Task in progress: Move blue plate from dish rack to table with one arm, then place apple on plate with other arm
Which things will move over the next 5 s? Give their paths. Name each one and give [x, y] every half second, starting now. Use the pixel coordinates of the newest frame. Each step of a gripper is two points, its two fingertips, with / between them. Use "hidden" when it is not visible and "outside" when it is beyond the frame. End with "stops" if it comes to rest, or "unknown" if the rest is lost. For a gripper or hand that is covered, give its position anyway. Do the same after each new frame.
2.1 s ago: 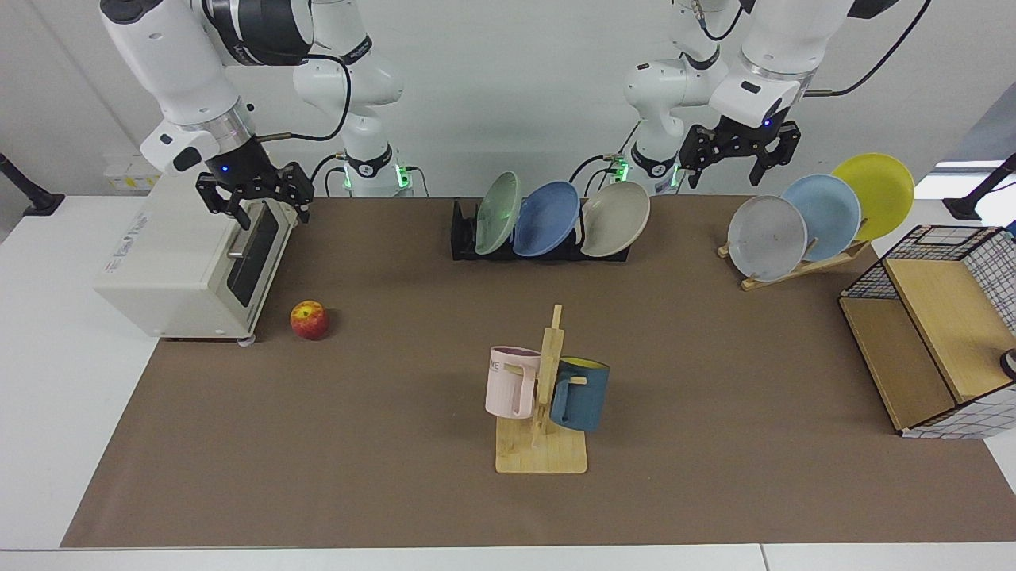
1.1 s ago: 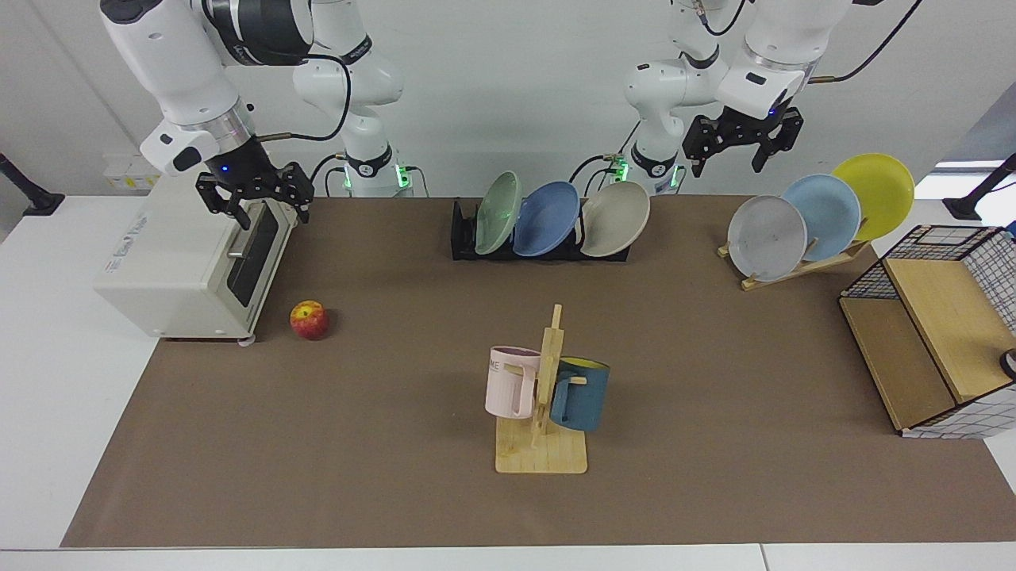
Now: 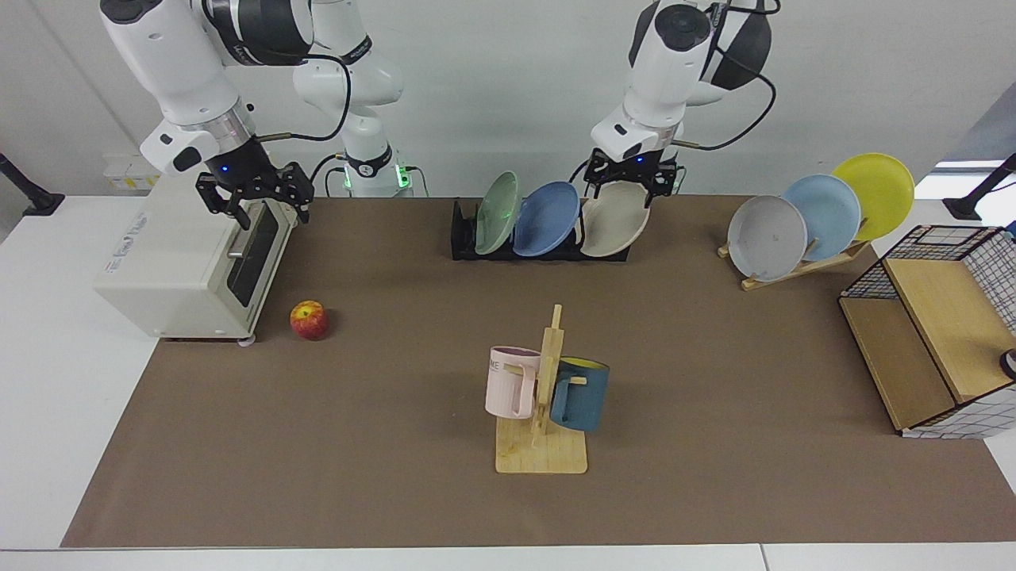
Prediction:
blue plate: [546, 219] [546, 219] [546, 219] [545, 219] [557, 221] [585, 230] [572, 280] [556, 308] [533, 314] stops
red apple: [310, 320] [310, 320] [310, 320] [310, 320] [310, 320] [310, 320] [310, 320] [310, 320] [310, 320] [310, 320] [330, 317]
robot's left gripper: [604, 195]/[651, 203] [559, 208]/[600, 217] [547, 216]/[585, 224] [557, 220]/[567, 222] [576, 213]/[583, 215] [615, 239]/[623, 241] [593, 283]/[599, 285] [579, 313]/[585, 315] [561, 315]/[573, 321] [557, 304]/[581, 315] [625, 237]/[670, 246]
robot's right gripper: [251, 228]/[306, 221] [251, 228]/[306, 221] [250, 228]/[304, 222] [249, 260]/[304, 254] [281, 308]/[331, 302] [282, 327]/[328, 319] [292, 330]/[335, 323] [294, 336]/[337, 328] [290, 335]/[333, 327] [301, 332]/[331, 327] [316, 330]/[350, 324]

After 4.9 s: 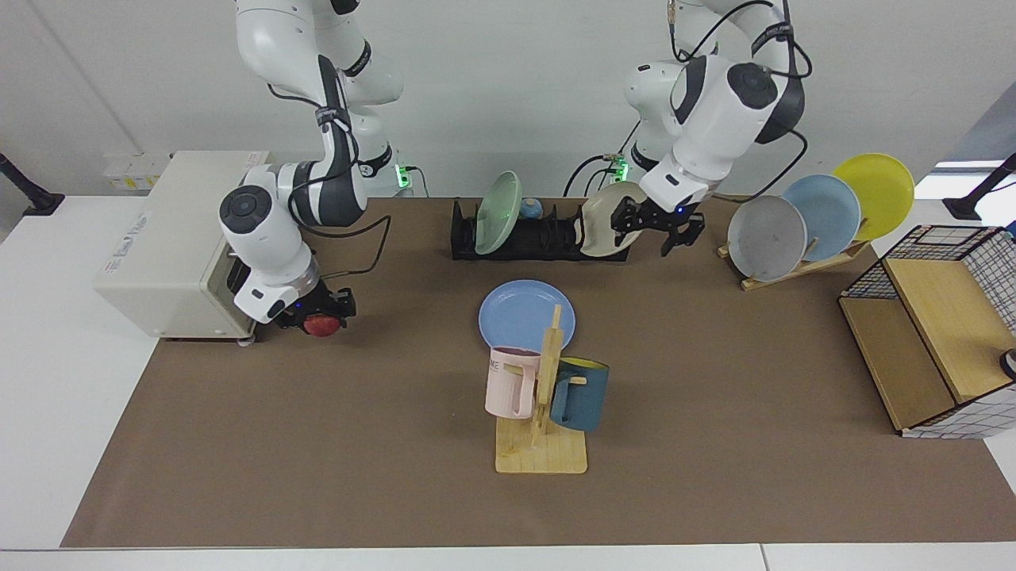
red apple: [322, 319] [398, 303] [486, 289] [531, 302] stops
robot's left gripper: [617, 245]/[660, 254] [693, 200]/[748, 203] [698, 215]/[754, 218] [702, 211]/[759, 214] [706, 195]/[765, 197] [705, 193]/[763, 194] [703, 187]/[759, 188] [705, 187]/[761, 188] stops
robot's right gripper: [311, 332]/[345, 326] [393, 313]/[428, 307] [494, 297]/[527, 295] [515, 314]/[546, 312] [518, 317]/[548, 315] [513, 316]/[550, 314] [475, 313]/[520, 312] [364, 297]/[413, 291] [291, 268]/[343, 263] [277, 247]/[332, 243] [271, 246]/[326, 242]

